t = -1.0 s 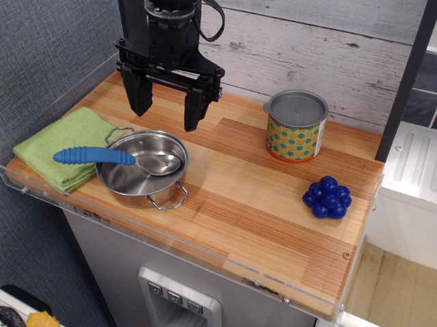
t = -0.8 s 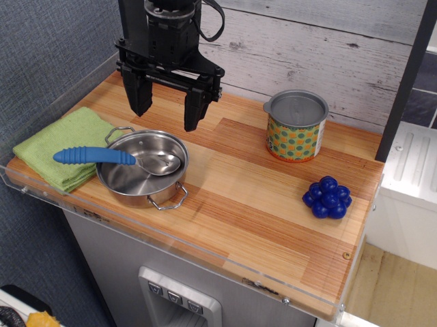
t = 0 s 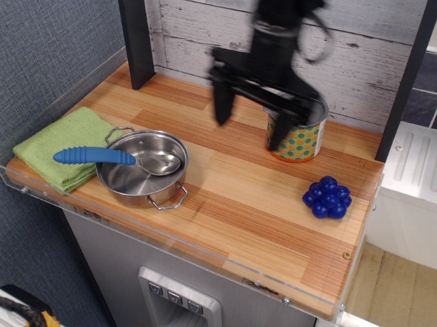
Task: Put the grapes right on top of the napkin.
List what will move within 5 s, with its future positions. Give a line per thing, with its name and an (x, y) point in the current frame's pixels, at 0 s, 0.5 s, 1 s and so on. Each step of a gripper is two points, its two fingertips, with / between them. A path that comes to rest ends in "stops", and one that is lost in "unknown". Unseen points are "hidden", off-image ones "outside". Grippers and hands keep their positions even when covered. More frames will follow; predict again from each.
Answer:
dark blue toy grapes: (327, 198) (327, 198) (327, 198) (324, 200) (320, 202) (290, 187) (220, 160) (125, 133) (66, 112) (63, 120) (72, 127)
black robot gripper: (221, 124)/(272, 149) (284, 152)/(334, 182) (301, 167)/(350, 196) (302, 177)/(344, 202) (303, 186)/(338, 209) (275, 175)/(307, 195) (203, 149)/(237, 165) (104, 125)/(144, 134) (46, 106)/(87, 111) (44, 115)/(80, 120) (54, 123)/(88, 127)

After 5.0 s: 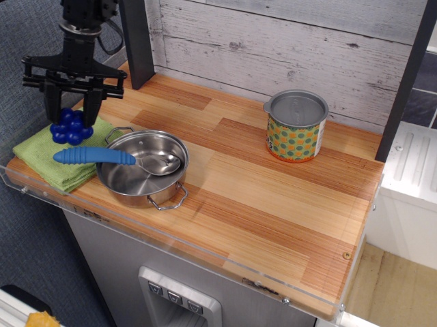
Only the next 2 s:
dark blue toy grapes: (72, 127) (73, 133) (76, 136) stops
black robot gripper: (54, 123)/(88, 127) (46, 128)/(88, 130) (37, 130)/(90, 134) (46, 93)/(102, 100) (90, 56)/(142, 64)

